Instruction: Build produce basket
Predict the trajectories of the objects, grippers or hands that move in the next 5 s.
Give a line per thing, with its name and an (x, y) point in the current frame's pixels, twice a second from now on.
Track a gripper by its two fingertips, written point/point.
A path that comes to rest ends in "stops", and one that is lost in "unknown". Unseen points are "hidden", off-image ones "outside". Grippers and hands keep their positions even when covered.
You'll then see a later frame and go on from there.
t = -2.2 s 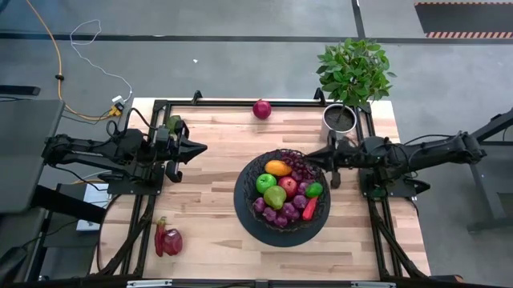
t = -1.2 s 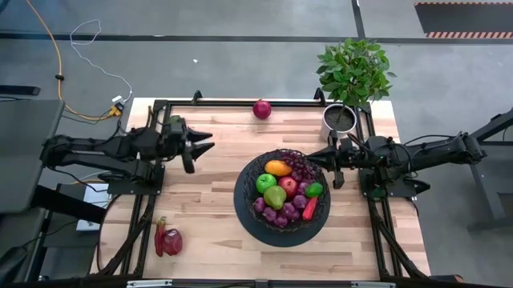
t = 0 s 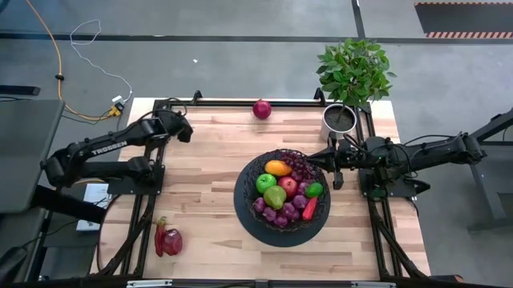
dark green avocado: hidden hidden (174, 124) (174, 124) (174, 124) (174, 124) (174, 124) (174, 124) (174, 124) (174, 123) (197, 117)
robot's left gripper: (160, 125)/(178, 128) (160, 121)/(178, 121) (166, 122)/(182, 123) (169, 124)/(185, 125) (168, 124)/(183, 125) (168, 124)/(183, 126) (164, 124)/(180, 123) (166, 126)/(181, 125) (168, 127)/(179, 126) (171, 126)/(181, 125) (194, 116)/(203, 116)

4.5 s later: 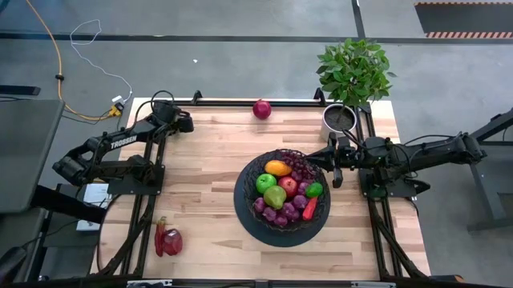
dark green avocado: (174, 123) (197, 117) (216, 132) (227, 147) (227, 147) (234, 148) (269, 158) (267, 166) (263, 169) stops
robot's left gripper: (171, 126)/(181, 125) (194, 116)/(203, 116) (214, 128)/(216, 136) (226, 142)/(229, 156) (226, 142)/(229, 156) (232, 142)/(235, 156) (263, 153)/(271, 164) (261, 166)/(270, 175) (255, 166)/(264, 174) (255, 166)/(266, 176) (256, 165)/(268, 177)
robot's right gripper: (306, 158)/(306, 158) (306, 158)/(306, 158) (308, 153)/(308, 153) (310, 153)/(310, 153) (309, 154)/(309, 154) (323, 150)/(323, 150) stops

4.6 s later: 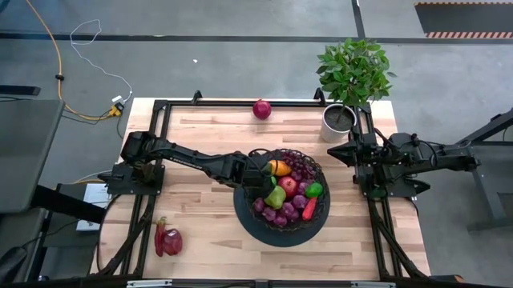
robot's left gripper: (255, 166)/(266, 177) (257, 164)/(269, 177) (250, 144)/(262, 159) (223, 136)/(226, 153) (207, 137)/(206, 154) (209, 139)/(210, 153) (210, 148)/(210, 149) stops
robot's right gripper: (327, 151)/(327, 151) (327, 151)/(327, 151) (327, 152)/(327, 152) (324, 153)/(324, 153) (318, 155)/(318, 155) (319, 154)/(319, 154) (319, 154)/(319, 154) (320, 153)/(320, 153) (316, 146)/(316, 146) (274, 135)/(274, 135) (264, 136)/(269, 128)

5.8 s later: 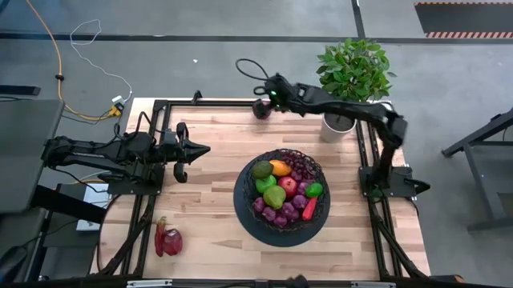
red pomegranate: (262, 110) (262, 110) (262, 110) (261, 109) (255, 107) (250, 104) (262, 122) (278, 145) (287, 152) (291, 150) (293, 152)
robot's right gripper: (256, 104)/(273, 96) (253, 107)/(270, 103) (255, 115)/(271, 111) (252, 113)/(269, 110) (254, 113)/(268, 111) (246, 110)/(259, 103) (252, 132)/(260, 118) (279, 156)/(280, 140) (288, 166)/(288, 147) (292, 163)/(293, 145) (296, 164)/(295, 146)

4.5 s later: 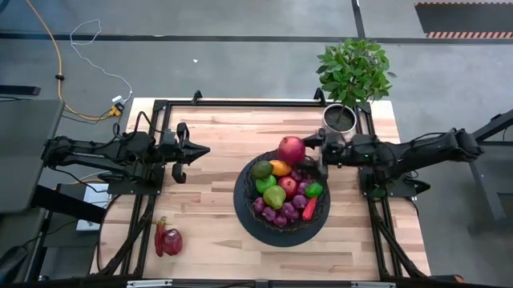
red pomegranate: (291, 150) (293, 152) (293, 154) (288, 169) stops
robot's right gripper: (292, 163)/(293, 145) (296, 164)/(295, 146) (295, 166)/(295, 148) (288, 178)/(290, 161) (288, 184)/(289, 166) (288, 181)/(289, 164) (288, 180)/(290, 163) (289, 181)/(290, 161) (301, 175)/(304, 155) (315, 157)/(312, 139) (316, 151)/(313, 137)

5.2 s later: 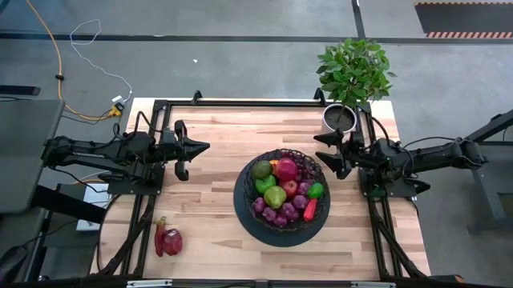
robot's left gripper: (210, 145)/(210, 145) (210, 145)/(210, 145) (210, 145)/(210, 145) (209, 136)/(211, 148) (208, 133)/(211, 150) (207, 155)/(211, 170) (170, 204)/(181, 216) (156, 228)/(174, 234) (163, 234)/(181, 237) (159, 239)/(177, 243) (161, 236)/(179, 241)
robot's right gripper: (315, 152)/(313, 137) (310, 159)/(310, 158) (310, 160)/(310, 160) (310, 161)/(310, 161) (310, 161)/(310, 161) (310, 161)/(310, 161) (309, 162)/(309, 162) stops

